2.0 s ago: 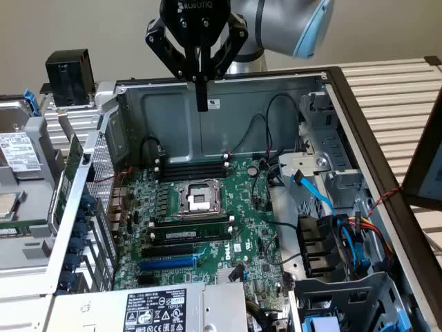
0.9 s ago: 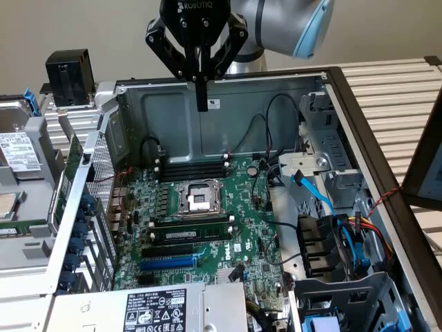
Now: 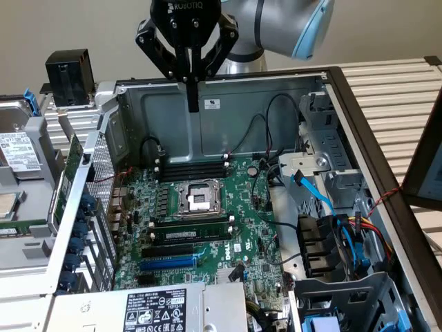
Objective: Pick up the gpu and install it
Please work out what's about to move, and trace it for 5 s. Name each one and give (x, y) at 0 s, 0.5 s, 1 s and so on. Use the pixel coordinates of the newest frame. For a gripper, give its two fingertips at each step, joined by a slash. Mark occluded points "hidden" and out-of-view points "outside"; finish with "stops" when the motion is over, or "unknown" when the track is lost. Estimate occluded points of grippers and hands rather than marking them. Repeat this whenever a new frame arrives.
black two-finger gripper: (191, 112)/(196, 111) (175, 114)/(180, 113) (159, 115)/(164, 114) (143, 116)/(148, 116) (127, 118)/(132, 118) (110, 119)/(116, 119) (93, 121)/(99, 120) (76, 122)/(82, 121) (60, 124)/(65, 123) (44, 125)/(49, 124) (28, 126)/(34, 126)

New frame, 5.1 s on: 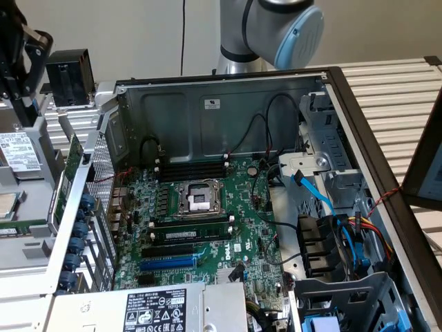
black two-finger gripper: (25, 127)/(30, 126) (18, 125)/(23, 124) (11, 123)/(15, 122) (4, 122)/(7, 121) (0, 121)/(2, 119) (0, 121)/(3, 119) (1, 122)/(5, 121) (3, 124)/(8, 123) (4, 127)/(12, 125) (5, 129)/(15, 127) (5, 132)/(19, 129)

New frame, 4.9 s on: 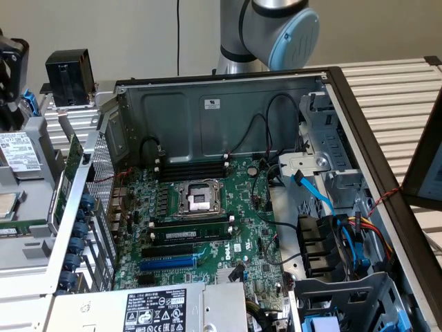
black two-finger gripper: (6, 131)/(18, 129) (1, 136)/(26, 132) (1, 137)/(29, 134) (2, 138)/(31, 135) (5, 144)/(33, 140) (8, 149)/(36, 146) (11, 153)/(39, 151) (15, 158)/(43, 156) (20, 163)/(47, 161) (24, 168)/(50, 166) (29, 173)/(54, 171)

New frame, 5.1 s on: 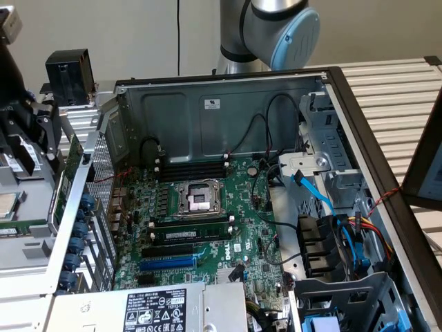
black two-finger gripper: (30, 174)/(55, 172) (32, 177)/(57, 175) (34, 181)/(59, 178) (37, 184)/(61, 182) (39, 187)/(63, 185) (41, 189)/(64, 187) (43, 191)/(65, 189) (44, 193)/(65, 190) (46, 194)/(66, 192) (48, 195)/(66, 193) (50, 197)/(66, 195)

